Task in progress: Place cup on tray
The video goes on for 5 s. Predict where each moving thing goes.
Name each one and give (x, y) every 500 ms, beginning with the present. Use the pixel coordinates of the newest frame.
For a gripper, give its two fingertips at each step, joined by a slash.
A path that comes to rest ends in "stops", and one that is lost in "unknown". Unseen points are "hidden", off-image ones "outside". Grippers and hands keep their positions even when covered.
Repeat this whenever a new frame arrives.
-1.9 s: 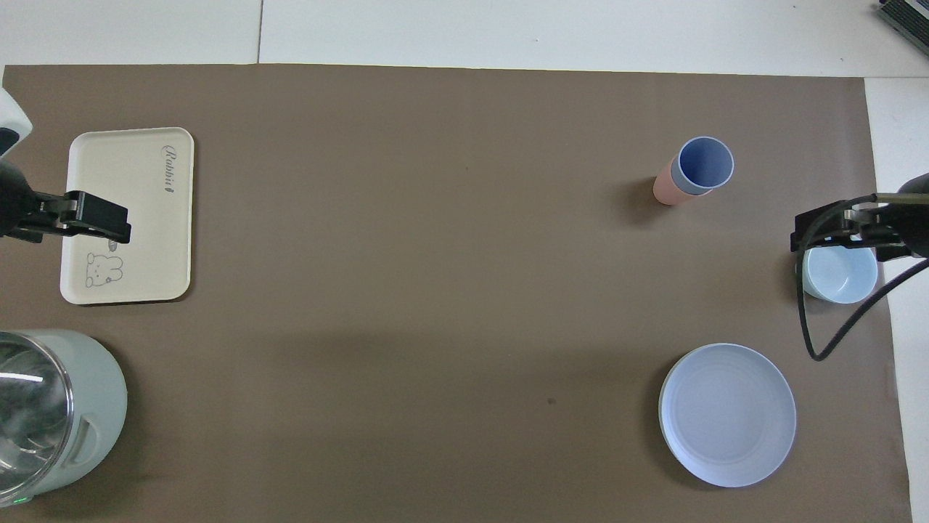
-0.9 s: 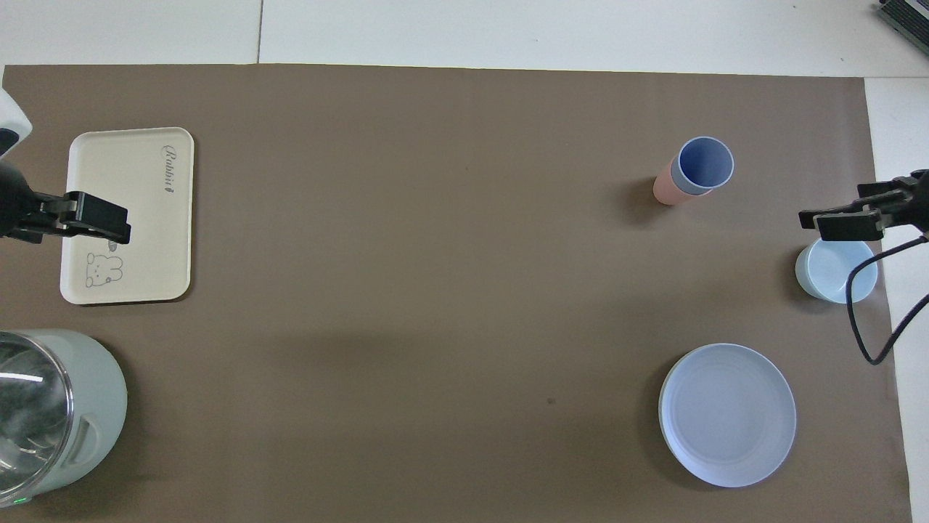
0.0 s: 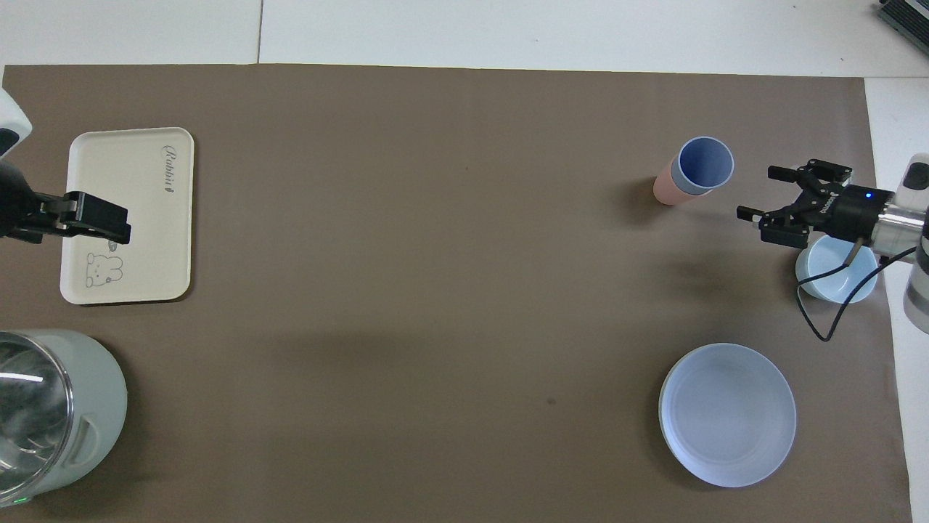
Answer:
blue cup: (697, 169) (697, 169) (697, 169) (695, 166) (693, 165) (691, 161) (636, 156) (586, 156) (562, 169) (553, 180) (551, 182)
pink cup: (687, 176) (687, 176) (687, 176) (685, 174) (682, 173) (682, 169) (635, 164) (592, 165) (573, 178) (568, 188) (568, 190)
robot's left gripper: (121, 233)/(38, 234) (121, 233)/(38, 234) (121, 233)/(38, 234) (121, 234)/(38, 234) (124, 233)/(41, 233) (145, 226)/(65, 224) (227, 188)/(166, 205) (394, 135)/(356, 166) (489, 130)/(460, 154) (532, 159)/(504, 177) (532, 166)/(509, 180)
robot's right gripper: (766, 171)/(737, 209) (742, 172)/(715, 210) (712, 162)/(683, 198) (705, 156)/(675, 191) (691, 155)/(660, 189) (689, 150)/(661, 181) (642, 132)/(611, 170) (604, 144)/(575, 187) (583, 163)/(553, 210) (576, 170)/(548, 218) (580, 173)/(553, 222)

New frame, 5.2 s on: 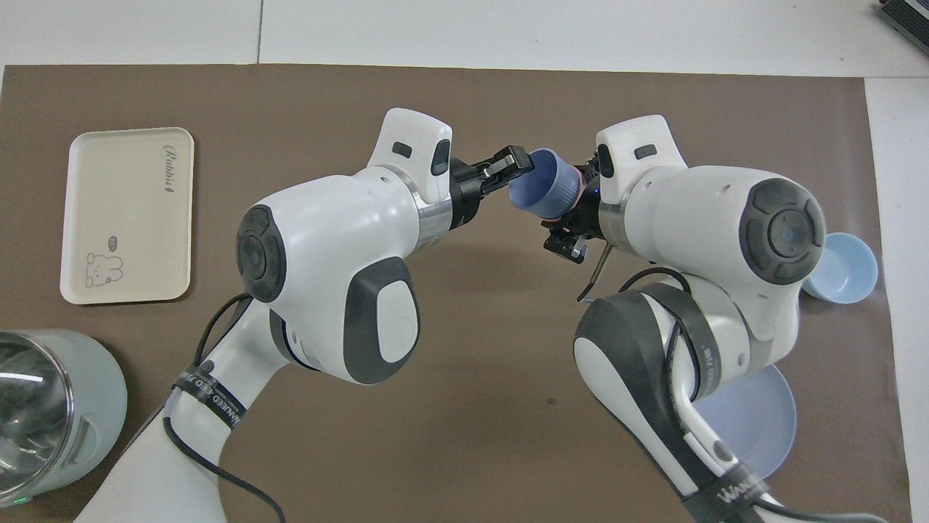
blue cup: (550, 182) (549, 182) (548, 182) (544, 178) (451, 130) (281, 120) (128, 143) (94, 178) (88, 193) (99, 198) (103, 199)
pink cup: (568, 190) (568, 190) (567, 190) (566, 190) (570, 188) (624, 152) (685, 149) (695, 161) (698, 166) (702, 173) (704, 176)
robot's left gripper: (527, 159)/(504, 174) (505, 150)/(477, 170) (545, 198)/(521, 210) (526, 190)/(521, 193) (420, 135)/(417, 137) (251, 125)/(248, 126) (101, 145)/(97, 147) (50, 184)/(47, 185) (60, 197)/(57, 198) (71, 192)/(52, 198) (77, 171)/(24, 187)
robot's right gripper: (579, 172)/(552, 221) (578, 171)/(551, 220) (577, 173)/(550, 222) (577, 171)/(550, 221) (581, 167)/(553, 216) (639, 134)/(603, 176) (690, 127)/(657, 162) (702, 140)/(673, 173) (706, 146)/(678, 179) (711, 155)/(684, 188) (722, 145)/(689, 184)

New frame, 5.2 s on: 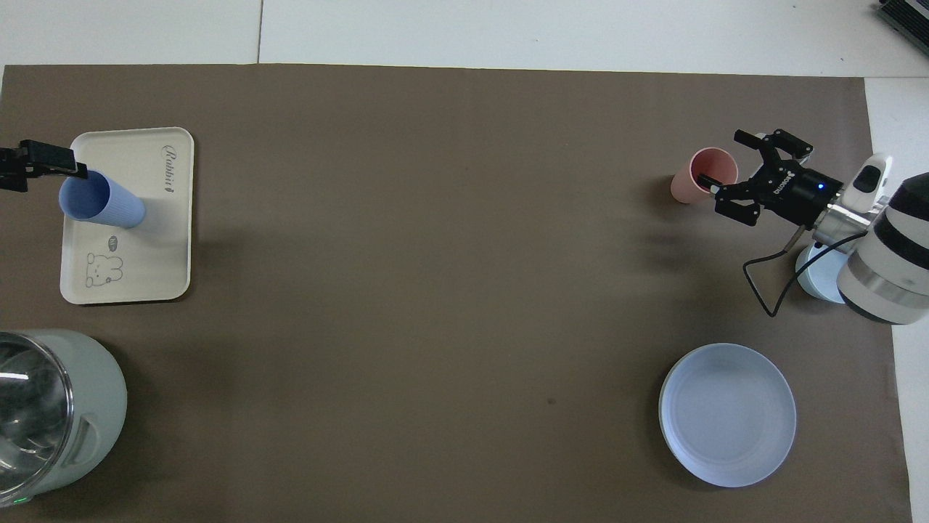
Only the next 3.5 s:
robot's left gripper: (78, 171)/(21, 183) (110, 195)/(38, 192) (106, 222)/(28, 215) (110, 234)/(31, 227) (102, 232)/(21, 228) (117, 228)/(39, 225) (116, 225)/(37, 224) (110, 230)/(28, 231)
robot's right gripper: (734, 135)/(699, 175) (764, 139)/(729, 184) (755, 140)/(710, 180) (759, 174)/(699, 204) (833, 213)/(757, 226) (874, 246)/(793, 247) (883, 256)/(802, 255) (899, 258)/(814, 259)

